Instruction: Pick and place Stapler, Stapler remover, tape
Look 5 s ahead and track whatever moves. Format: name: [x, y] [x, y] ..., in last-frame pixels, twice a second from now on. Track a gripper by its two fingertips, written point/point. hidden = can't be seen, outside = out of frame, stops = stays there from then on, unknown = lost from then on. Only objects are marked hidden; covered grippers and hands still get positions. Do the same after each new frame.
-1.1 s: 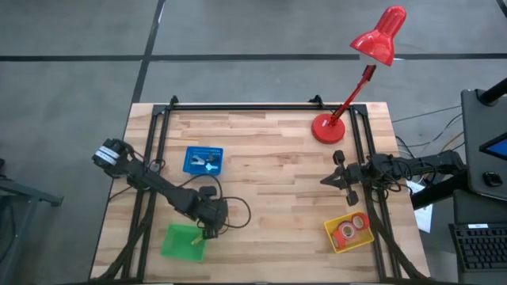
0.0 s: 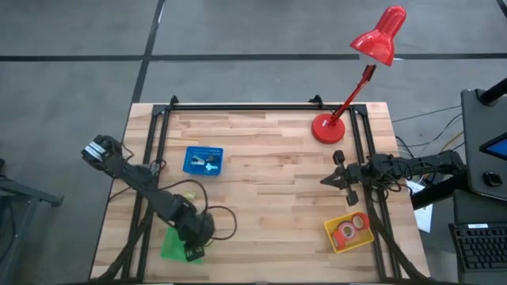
robot's left gripper: [196, 243]/[197, 250] [184, 231]/[188, 239] [183, 231]/[188, 241] [168, 218]/[173, 228] [190, 185]/[191, 197] [188, 187]/[188, 198] [190, 190]/[190, 200] [195, 194]/[195, 197] [204, 199]/[204, 199] [204, 204]/[204, 204] [195, 237]/[195, 237]

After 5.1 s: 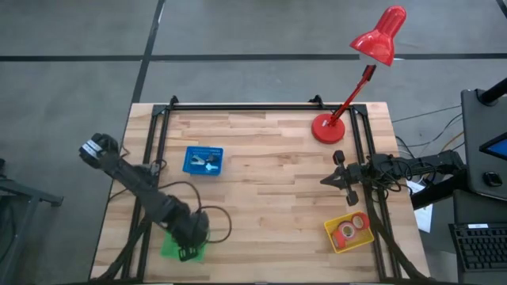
robot's left gripper: [191, 242]/[192, 242] [192, 237]/[194, 241] [225, 216]/[226, 222] [240, 206]/[240, 206] [217, 171]/[218, 173] [206, 170]/[207, 172] [196, 166]/[196, 167] stops

